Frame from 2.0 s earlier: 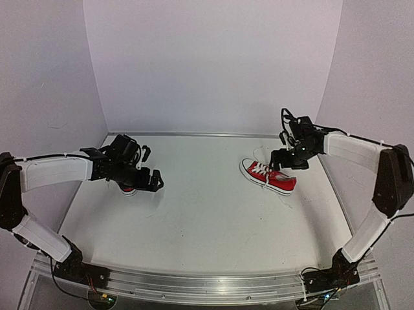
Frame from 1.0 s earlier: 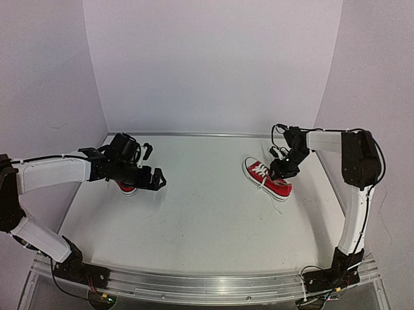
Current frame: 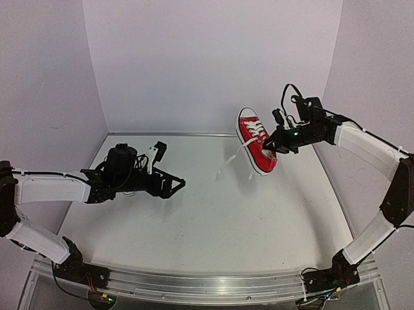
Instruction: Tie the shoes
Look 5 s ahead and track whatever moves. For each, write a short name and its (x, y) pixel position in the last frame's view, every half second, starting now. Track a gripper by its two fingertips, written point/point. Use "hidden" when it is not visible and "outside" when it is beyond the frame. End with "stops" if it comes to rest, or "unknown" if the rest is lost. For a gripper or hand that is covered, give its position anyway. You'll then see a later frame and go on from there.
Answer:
red canvas sneaker: (256, 141) (243, 139) (246, 133) (251, 129) (251, 130) (255, 153) (230, 200) (206, 214) (202, 214) stops
white shoelace: (250, 138) (238, 134) (242, 128) (246, 123) (246, 125) (250, 146) (223, 188) (204, 204) (206, 207) stops
left gripper: (185, 184)/(184, 180) (217, 193)/(202, 176) (232, 191)/(224, 180) (236, 192)/(228, 178) (238, 192)/(233, 182) (219, 182)/(217, 179) (184, 181)/(183, 178) (167, 194)/(166, 192) (163, 197)/(162, 194) (166, 197)/(165, 194) (167, 198)/(166, 196)
right gripper: (264, 149)/(263, 145) (251, 147)/(250, 143) (254, 140)/(254, 137) (259, 137)/(259, 134) (258, 139)/(259, 135) (261, 162)/(262, 159) (237, 208)/(236, 204) (214, 217)/(213, 213) (223, 204)/(218, 199) (253, 215)/(249, 212) (254, 216)/(250, 213)

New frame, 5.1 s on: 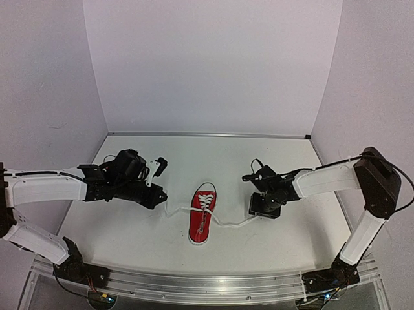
white shoelace: (206, 208) (206, 209) (204, 203) (203, 198) (199, 199) (197, 204) stops
left gripper: (167, 198)/(166, 196) (170, 209)/(171, 207) (170, 207)/(170, 204) (170, 204)/(169, 202) (169, 214)/(169, 211) (173, 212)/(172, 210) (171, 215)/(170, 212) (171, 215)/(170, 212) (178, 208)/(177, 205) (188, 198)/(187, 195) (199, 188)/(197, 185)
right gripper: (254, 216)/(250, 213) (250, 212)/(246, 209) (227, 184)/(224, 181) (204, 155)/(202, 152) (168, 164)/(166, 161) (184, 169)/(183, 166) (191, 194)/(188, 190) (195, 207)/(191, 205) (197, 208)/(194, 206) (201, 207)/(197, 204) (204, 205)/(201, 203)

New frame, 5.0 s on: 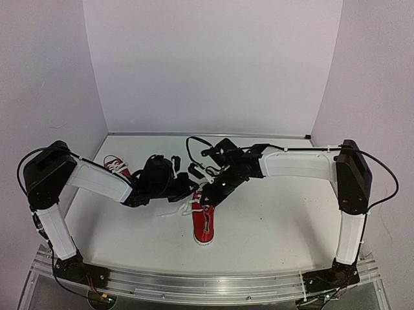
white shoelace: (195, 206) (196, 207) (199, 208) (201, 209) stops
left gripper: (199, 188)/(197, 185) (203, 197)/(201, 194) (205, 205)/(204, 202) (209, 212)/(207, 208) (211, 208)/(210, 205) (203, 200)/(202, 197) (209, 208)/(208, 205) (213, 209)/(211, 205) stops
right gripper: (204, 205)/(201, 203) (205, 204)/(202, 201) (206, 201)/(204, 198) (208, 199)/(206, 197) (210, 201)/(208, 199) (210, 201)/(208, 198) (209, 201)/(207, 198) (209, 200)/(206, 197) (216, 198)/(214, 195) (226, 200)/(225, 197) (219, 208)/(217, 205)

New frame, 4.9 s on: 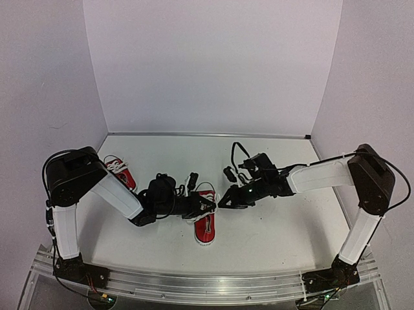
left gripper: (215, 207)/(214, 204) (212, 207)/(211, 203) (210, 207)/(209, 202) (210, 206)/(209, 200) (210, 206)/(209, 200) (211, 206)/(211, 200) (209, 203)/(213, 196) (201, 203)/(204, 198) (188, 212)/(189, 209) (184, 223)/(187, 220) (184, 226)/(188, 224)
right gripper: (219, 207)/(218, 205) (216, 209)/(215, 206) (213, 212)/(212, 210) stops

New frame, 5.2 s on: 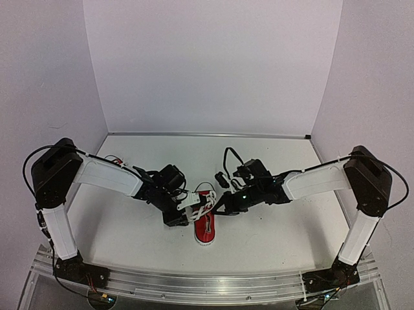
left gripper: (185, 225)/(188, 223) (184, 225)/(188, 223) (180, 220)/(184, 218) (174, 215)/(179, 212) (180, 221)/(183, 218) (182, 220)/(185, 217) (168, 208)/(173, 205) (152, 202)/(155, 199) (140, 207)/(143, 204) (131, 207)/(134, 203) (131, 204)/(135, 200)
right gripper: (212, 214)/(212, 211) (212, 214)/(212, 212) (213, 214)/(212, 212) (216, 212)/(216, 209) (218, 211)/(217, 209) (220, 211)/(219, 208) (232, 210)/(231, 207) (261, 211)/(260, 207) (281, 217)/(279, 213) (294, 219)/(293, 215) (293, 222)/(291, 219)

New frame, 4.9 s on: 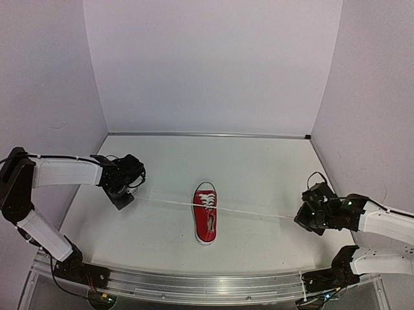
left gripper: (130, 202)/(134, 198) (140, 213)/(145, 209) (129, 203)/(140, 190) (153, 207)/(162, 199) (178, 211)/(184, 207) (182, 211)/(186, 207) (187, 203)/(190, 200) (202, 197)/(204, 194) (207, 200)/(209, 197) (209, 202)/(211, 198) (208, 204)/(210, 201)
right gripper: (296, 222)/(294, 218) (275, 224)/(272, 221) (272, 205)/(265, 197) (263, 197)/(257, 191) (254, 190)/(248, 184) (253, 193)/(248, 188) (253, 200)/(247, 194) (257, 210)/(250, 205) (255, 211)/(249, 208) (248, 205)/(244, 202) (246, 202)/(243, 200)

